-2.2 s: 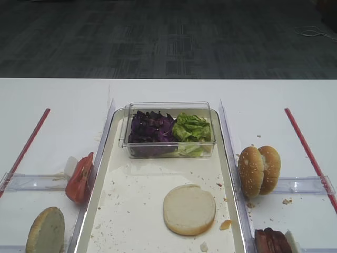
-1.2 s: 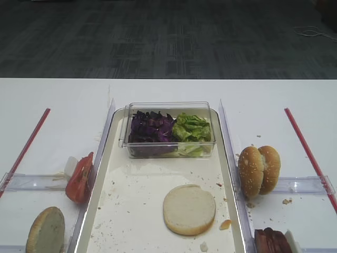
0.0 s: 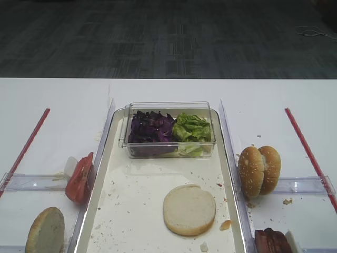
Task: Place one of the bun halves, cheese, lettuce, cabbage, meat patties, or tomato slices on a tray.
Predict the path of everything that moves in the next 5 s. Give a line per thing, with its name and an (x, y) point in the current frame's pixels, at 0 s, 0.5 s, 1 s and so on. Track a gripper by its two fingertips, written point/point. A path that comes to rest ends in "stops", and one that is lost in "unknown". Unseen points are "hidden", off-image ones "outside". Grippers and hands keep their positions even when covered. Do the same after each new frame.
green lettuce leaf: (192, 128) (192, 128) (192, 128) (192, 128) (192, 128) (192, 128) (192, 128) (192, 130) (192, 123) (187, 96) (185, 100)
robot's right gripper: outside (311, 129)/outside (293, 116)/(321, 117) (261, 120)/(288, 118) (179, 110)/(203, 102) (178, 124)/(200, 113) (181, 131)/(198, 122) (189, 136)/(198, 131) (195, 128)/(196, 127) (185, 92)/(187, 91) (181, 92)/(183, 91)

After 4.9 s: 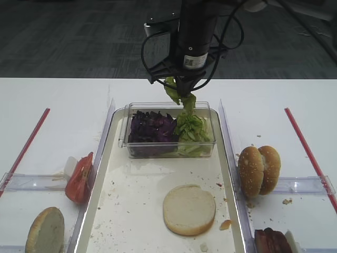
green lettuce leaf: (181, 95) (198, 115) (215, 136) (206, 156) (195, 191) (195, 197) (190, 197) (191, 201) (191, 202) (191, 204) (191, 205)
robot's right gripper: (182, 93)/(183, 93) (198, 108)/(200, 108) (215, 134)/(217, 133) (197, 144)/(199, 144) (196, 190)/(198, 189) (192, 195)/(193, 194) (189, 198)/(191, 197) (184, 202)/(196, 193) (177, 206)/(202, 187) (173, 165)/(201, 146) (217, 135)/(245, 124)

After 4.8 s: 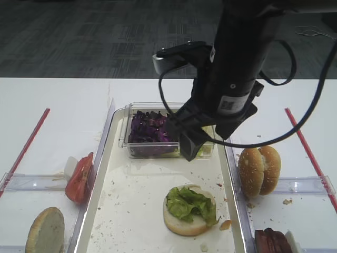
robot's right gripper: (189, 153)/(216, 137) (281, 113)/(313, 110) (317, 112)/outside outside outside outside outside outside stops

